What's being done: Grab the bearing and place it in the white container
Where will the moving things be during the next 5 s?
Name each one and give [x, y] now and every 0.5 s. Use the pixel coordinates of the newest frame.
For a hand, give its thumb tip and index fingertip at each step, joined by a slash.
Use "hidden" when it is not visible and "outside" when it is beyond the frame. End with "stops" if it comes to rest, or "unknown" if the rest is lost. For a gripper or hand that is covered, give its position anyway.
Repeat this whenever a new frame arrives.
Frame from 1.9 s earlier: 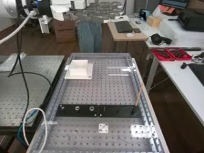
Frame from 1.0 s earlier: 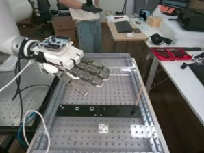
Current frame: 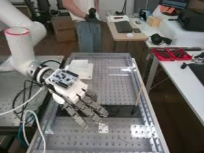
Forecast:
five-fingered robot hand: [87, 103]/[95, 101] [88, 105]/[97, 102] [89, 106]/[97, 103] [89, 107]/[97, 104] [89, 108]/[97, 105] [89, 108]/[97, 106] [89, 108]/[97, 106] [89, 109]/[97, 106] stops
human hand in black glove on the left: [97, 20]/[101, 22] [97, 22]/[101, 24] [97, 22]/[102, 25] [97, 23]/[102, 26] [98, 24]/[102, 27] stops

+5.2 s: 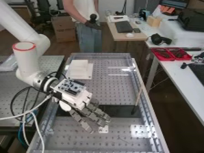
five-fingered robot hand: [89, 109]/[96, 107] [89, 109]/[96, 108] [90, 109]/[95, 108] [90, 109]/[95, 108] [90, 109]/[95, 108] [90, 109]/[95, 108] [90, 109]/[95, 108] [90, 105]/[96, 104] [90, 92]/[95, 91] [86, 75]/[91, 74] [80, 59]/[85, 58]
human hand in black glove on the left: [98, 25]/[102, 28] [98, 25]/[102, 28] [98, 25]/[102, 28] [98, 25]/[101, 29] [98, 26]/[102, 29] [98, 26]/[102, 29] [99, 26]/[103, 29] [100, 24]/[104, 26] [98, 17]/[103, 18] [95, 11]/[99, 11] [90, 8]/[95, 8]

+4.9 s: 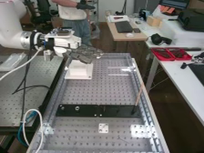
five-fingered robot hand: [81, 59]/[87, 59] [76, 58]/[81, 57] [76, 63]/[81, 62] [76, 65]/[85, 63] [81, 57]/[94, 52] [90, 18]/[112, 10] [96, 17]/[118, 9] [101, 19]/[122, 10] [103, 21]/[125, 13] [103, 22]/[126, 14] [104, 22]/[126, 14]
human hand in black glove on the left: [91, 7]/[95, 8] [89, 11]/[93, 11] [88, 14]/[93, 15] [89, 14]/[94, 15] outside outside outside outside outside outside outside
bare human hand on the right: outside outside [84, 24]/[86, 26] [88, 27]/[90, 30] [107, 25]/[111, 25] [117, 28]/[122, 27] [117, 27]/[121, 27] outside outside outside outside

